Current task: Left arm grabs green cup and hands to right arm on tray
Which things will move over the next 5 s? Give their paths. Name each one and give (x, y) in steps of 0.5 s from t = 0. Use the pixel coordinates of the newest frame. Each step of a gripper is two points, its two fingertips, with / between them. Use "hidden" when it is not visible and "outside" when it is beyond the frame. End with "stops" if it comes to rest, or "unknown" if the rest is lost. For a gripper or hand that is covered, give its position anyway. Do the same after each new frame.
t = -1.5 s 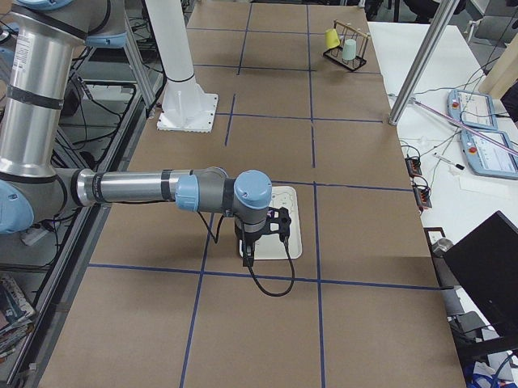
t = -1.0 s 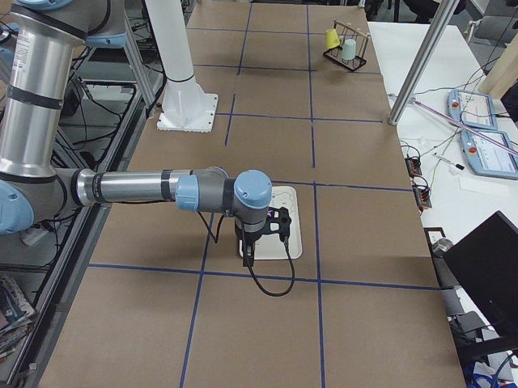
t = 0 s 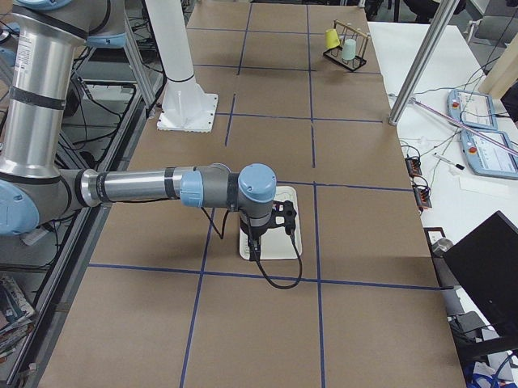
pale green cup: (349, 49) (349, 49) (349, 49) (349, 49) (349, 49) (349, 49) (348, 49) (338, 46) (329, 44) (317, 46) (294, 65)
robot's left gripper: outside/(276, 2) (292, 1)/(291, 6) (320, 16)/(322, 22) (345, 28)/(347, 36) (350, 36)/(352, 45) (349, 42)/(351, 51) (347, 46)/(349, 55) (352, 36)/(354, 42) (343, 22)/(344, 28) (311, 45)/(315, 49) (288, 70)/(293, 70)
robot's right gripper: (252, 229)/(254, 256) (253, 225)/(254, 252) (253, 220)/(254, 247) (252, 218)/(253, 246) (252, 212)/(253, 239) (254, 210)/(255, 237) (254, 211)/(256, 238) (254, 210)/(256, 237) (262, 201)/(264, 227) (278, 165)/(281, 188) (280, 133)/(283, 155)

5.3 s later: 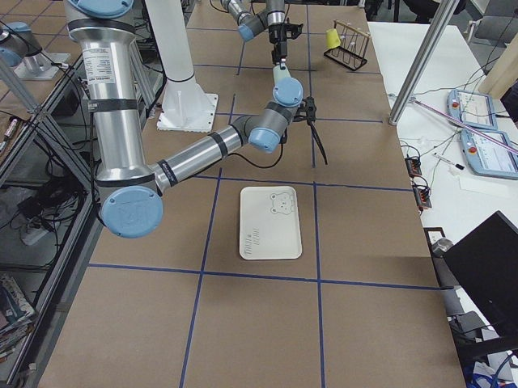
pale green cup: (282, 75) (274, 72) (266, 70) (263, 68) (259, 65) (256, 65) (252, 64) (248, 64) stops
robot's left gripper: (279, 76)/(283, 73) (271, 77)/(275, 70) (263, 73)/(267, 62) (256, 72)/(260, 61) (255, 70)/(259, 58) (250, 69)/(255, 57) (243, 70)/(248, 58) (243, 70)/(248, 57) (242, 70)/(248, 58) (242, 70)/(247, 57) (243, 70)/(250, 53)
robot's right gripper: (278, 117)/(280, 140) (271, 100)/(271, 123) (261, 82)/(260, 106) (255, 64)/(253, 87) (251, 53)/(248, 74) (252, 48)/(249, 70) (252, 47)/(249, 69) (247, 48)/(244, 69) (248, 46)/(245, 65) (247, 51)/(246, 59) (246, 55)/(246, 56)

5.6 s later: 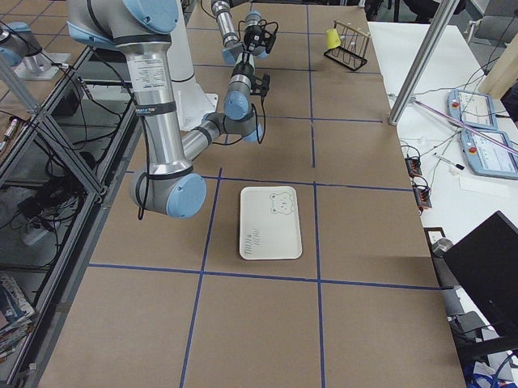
pale green cup: (246, 65) (264, 102) (282, 140) (289, 181) (284, 201) (277, 214) (276, 215) (274, 216) stops
robot's left gripper: (248, 67)/(255, 48) (274, 71)/(282, 56) (294, 75)/(301, 67) (302, 70)/(308, 69) (299, 59)/(304, 64) (298, 57)/(303, 62) (298, 57)/(303, 62) (298, 57)/(303, 61) (298, 57)/(303, 61) (301, 49)/(305, 55) (305, 26)/(303, 34)
robot's right gripper: (247, 58)/(247, 59) (263, 88)/(262, 89) (284, 133)/(284, 134) (293, 173)/(293, 174) (283, 202)/(283, 203) (275, 208)/(275, 208) (275, 210)/(275, 211) (273, 209)/(273, 210) (272, 206)/(273, 212) (275, 186)/(277, 204) (279, 198)/(281, 221)

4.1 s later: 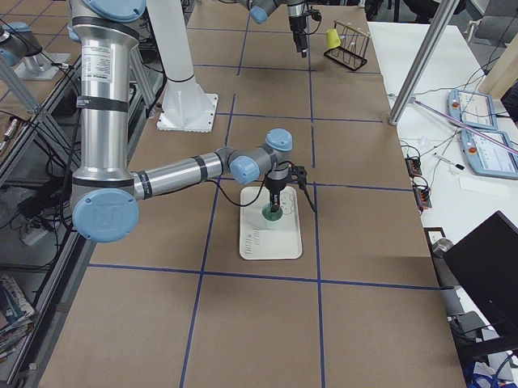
robot's left gripper: (299, 56)/(304, 61) (302, 46)/(304, 52) (305, 20)/(302, 28) outside/(294, 4) outside/(289, 4) outside/(287, 5) stops
robot's right gripper: (272, 203)/(273, 212) (277, 185)/(278, 205) (279, 202)/(281, 226) (279, 216)/(282, 242) (281, 220)/(284, 247) (282, 220)/(285, 246) (282, 221)/(285, 247) (281, 225)/(284, 252) (283, 224)/(286, 251) stops

